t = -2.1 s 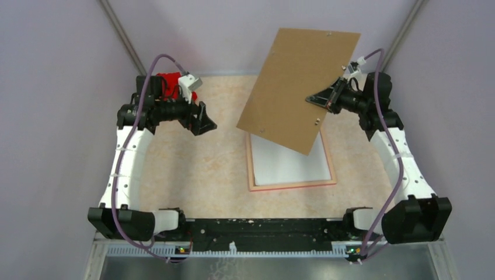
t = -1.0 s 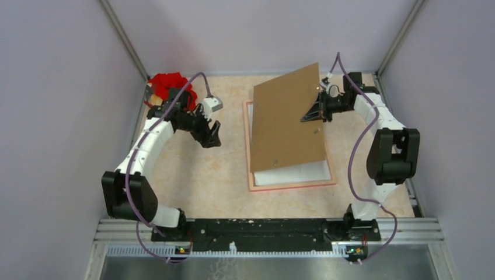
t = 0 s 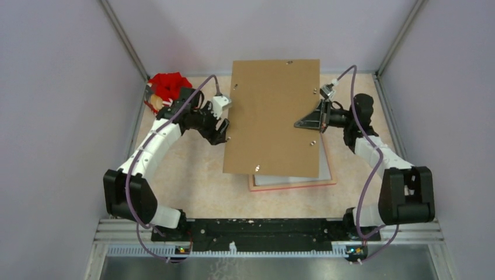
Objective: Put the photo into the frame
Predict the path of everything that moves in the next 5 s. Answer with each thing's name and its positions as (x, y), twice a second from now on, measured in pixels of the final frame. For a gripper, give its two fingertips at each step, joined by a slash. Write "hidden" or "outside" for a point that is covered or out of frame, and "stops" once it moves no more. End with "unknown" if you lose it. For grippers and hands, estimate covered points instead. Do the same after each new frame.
brown backing board: (274, 116) (286, 110) (299, 104) (303, 104) (304, 105) (306, 103) (306, 100) (293, 108) (284, 116) (271, 124) (258, 131)
pink wooden picture frame: (286, 142) (286, 142) (286, 142) (286, 142) (286, 142) (286, 142) (281, 141) (257, 141) (252, 142) stops
robot's left gripper: (216, 129)/(226, 140) (215, 124)/(228, 137) (229, 135)/(241, 141) (240, 139)/(251, 143) (244, 138)/(253, 141) (243, 136)/(250, 138) (241, 134)/(245, 136) (215, 133)/(221, 135) (198, 120)/(213, 125) (190, 124)/(204, 128) (194, 132)/(204, 135)
robot's right gripper: (295, 124)/(294, 124) (302, 119)/(302, 119) (319, 111)/(319, 111) (320, 115)/(320, 116) (321, 115)/(321, 115) (325, 115)/(325, 115) (327, 113)/(327, 113) (314, 119)/(314, 119) (296, 124)/(296, 125) (283, 127)/(283, 127) (274, 131)/(274, 131)

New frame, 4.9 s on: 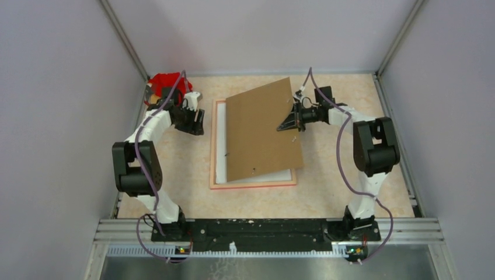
brown backing board: (261, 131) (251, 132) (251, 132) (251, 134) (250, 136) (248, 138) stops
robot's left gripper: (192, 129)/(203, 133) (199, 136)/(207, 138) (204, 139)/(209, 141) (208, 140)/(213, 141) (211, 140)/(215, 141) (212, 140)/(215, 141) (211, 140)/(213, 141) (209, 140)/(211, 142) (209, 141)/(211, 142) stops
robot's right gripper: (277, 130)/(277, 130) (269, 131)/(269, 131) (268, 132)/(268, 132) (268, 135)/(268, 135) (267, 136)/(267, 136) (267, 141)/(267, 141) (265, 140)/(265, 140) (263, 143)/(263, 143) (262, 141)/(264, 143) (265, 138)/(281, 144) (262, 139)/(280, 143)

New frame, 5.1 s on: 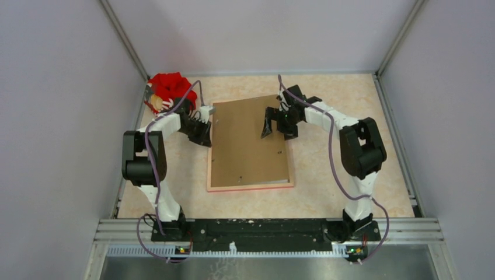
robot's left gripper: (209, 145)/(211, 146) (210, 145)/(212, 146) (209, 146)/(211, 146) (210, 145)/(212, 146) (206, 143)/(207, 144) (208, 147)/(210, 147) (208, 147)/(210, 147) (207, 141)/(210, 141) (210, 134)/(212, 134) stops
robot's right gripper: (262, 137)/(280, 140) (264, 138)/(284, 137) (265, 125)/(286, 124) (244, 146)/(244, 146) (218, 164)/(218, 164) (215, 163)/(215, 163) (214, 162)/(214, 162) (216, 146)/(224, 146) (221, 117)/(228, 118) (218, 124)/(224, 125) (214, 123)/(219, 125)

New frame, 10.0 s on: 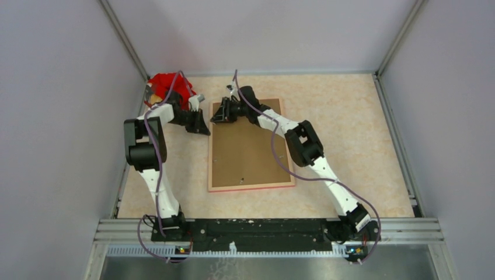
brown backing board: (250, 143) (250, 143) (250, 143) (258, 139) (262, 137) (262, 136) (261, 135) (262, 138) (264, 142) (267, 146) (270, 149)
pink wooden picture frame: (250, 143) (250, 143) (250, 143) (258, 139) (262, 137) (262, 137) (261, 136) (262, 139) (264, 142) (267, 146) (270, 149)
robot's left gripper: (210, 134)/(210, 134) (209, 136)/(209, 136) (203, 152)/(204, 153) (221, 159)/(222, 161) (239, 171)/(240, 173) (219, 121)/(228, 132) (206, 115)/(213, 118) (212, 122)/(213, 123) (214, 150)/(215, 151) (208, 128)/(213, 129) (216, 139)/(218, 139)
robot's right gripper: (211, 122)/(214, 122) (211, 114)/(221, 116) (278, 96)/(294, 103) (276, 109)/(291, 118) (255, 97)/(271, 103) (274, 99)/(292, 107) (296, 150)/(312, 161) (294, 146)/(310, 159) (307, 135)/(322, 148) (308, 125)/(324, 138) (292, 113)/(305, 121)

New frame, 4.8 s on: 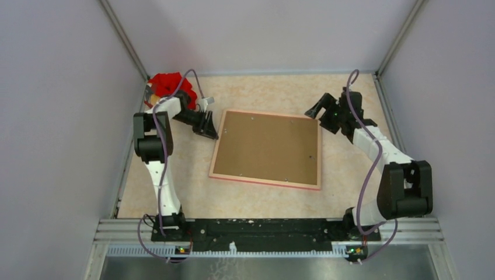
robot's left gripper: (215, 137)/(218, 137) (220, 148)/(220, 148) (220, 153)/(221, 153) (220, 153)/(221, 153) (220, 153)/(221, 153) (220, 153)/(221, 153) (220, 153)/(221, 153) (220, 153)/(220, 153) (218, 153)/(219, 153) (217, 158)/(218, 158) (219, 160)/(219, 161)
robot's right gripper: (306, 113)/(320, 124) (256, 113)/(268, 118) (228, 133)/(240, 135) (222, 138)/(233, 140) (218, 141)/(229, 142) (217, 141)/(226, 142) (216, 141)/(226, 143) (215, 141)/(224, 143) (229, 117)/(242, 119) (306, 123)/(321, 134) (309, 125)/(324, 136)

